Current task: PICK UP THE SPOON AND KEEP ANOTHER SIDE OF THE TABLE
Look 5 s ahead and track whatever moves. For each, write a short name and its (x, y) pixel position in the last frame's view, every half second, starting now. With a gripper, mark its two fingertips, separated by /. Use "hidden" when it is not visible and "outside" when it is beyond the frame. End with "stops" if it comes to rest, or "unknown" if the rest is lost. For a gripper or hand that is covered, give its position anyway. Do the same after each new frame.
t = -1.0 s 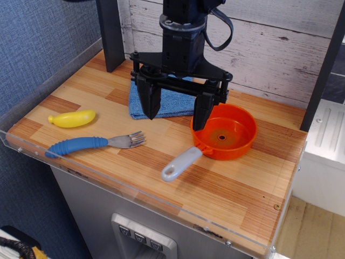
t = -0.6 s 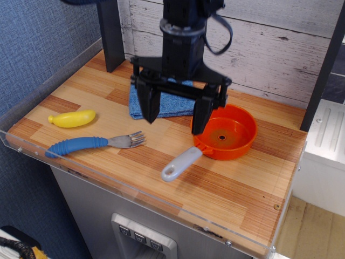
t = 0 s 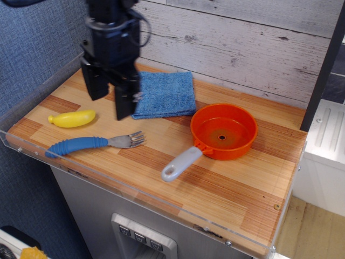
blue-handled fork: (95, 144) (95, 144) (95, 144) (95, 144) (94, 142) (92, 135) (98, 108) (126, 72) (180, 58) (227, 71) (247, 79)
black robot gripper: (97, 99)/(123, 119) (85, 102)/(100, 125) (79, 118)/(89, 142) (84, 129)/(93, 153) (87, 135)/(93, 152) (89, 136)/(92, 144) (95, 108)/(99, 117) (122, 73)/(126, 82) (174, 60)/(176, 69) (220, 73)/(221, 81) (240, 80)/(240, 88)

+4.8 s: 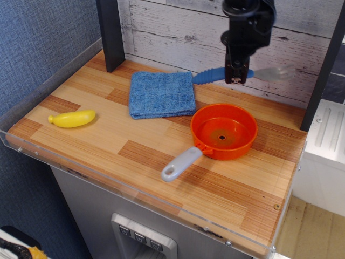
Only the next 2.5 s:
blue-handled fork: (243, 74) (252, 85) (253, 91) (251, 97) (250, 105) (250, 109)
black robot gripper: (236, 76)/(236, 84) (246, 85)/(245, 94) (247, 92)/(247, 101) (247, 97)/(246, 105) (247, 92)/(249, 110) (251, 63)/(255, 89)

